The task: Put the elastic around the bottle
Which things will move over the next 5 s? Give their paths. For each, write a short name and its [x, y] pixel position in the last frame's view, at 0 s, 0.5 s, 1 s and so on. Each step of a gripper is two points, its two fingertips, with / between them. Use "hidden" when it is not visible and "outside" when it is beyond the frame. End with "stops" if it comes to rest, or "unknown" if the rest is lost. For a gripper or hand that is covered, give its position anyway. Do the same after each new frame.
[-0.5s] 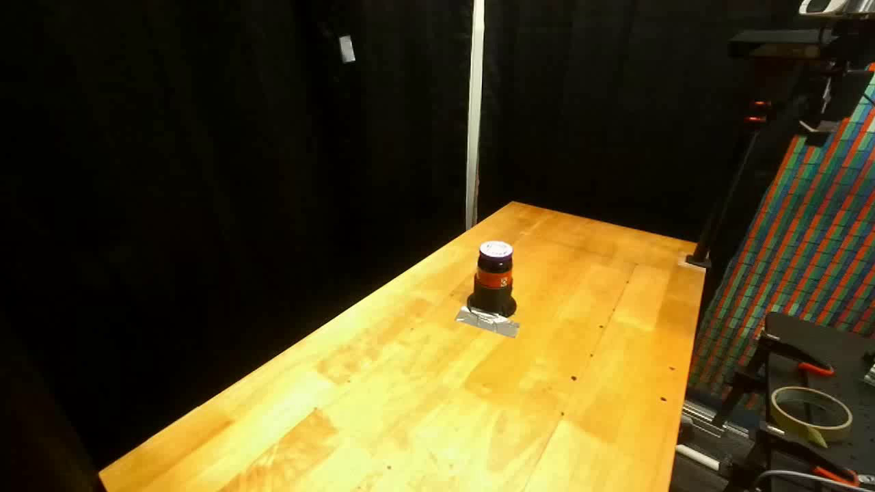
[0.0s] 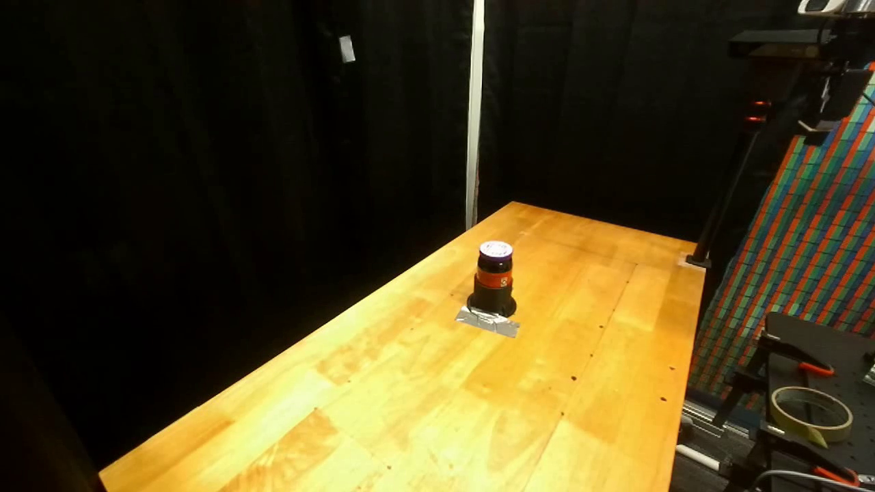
thin pale elastic band: [809, 142] [710, 162] [611, 182] [543, 208] [495, 238] [478, 255] [481, 262] [490, 268] [501, 268] [507, 263] [509, 256]
gripper: [800, 134]/[810, 144] [711, 154]/[718, 166] [608, 175]/[608, 187] [539, 206]/[533, 219] [504, 224]/[492, 235] [489, 245]/[473, 258] [491, 257]/[477, 272] [505, 254]/[496, 276] [528, 250]/[523, 277] [538, 254]/[537, 277] [541, 234]/[541, 240]

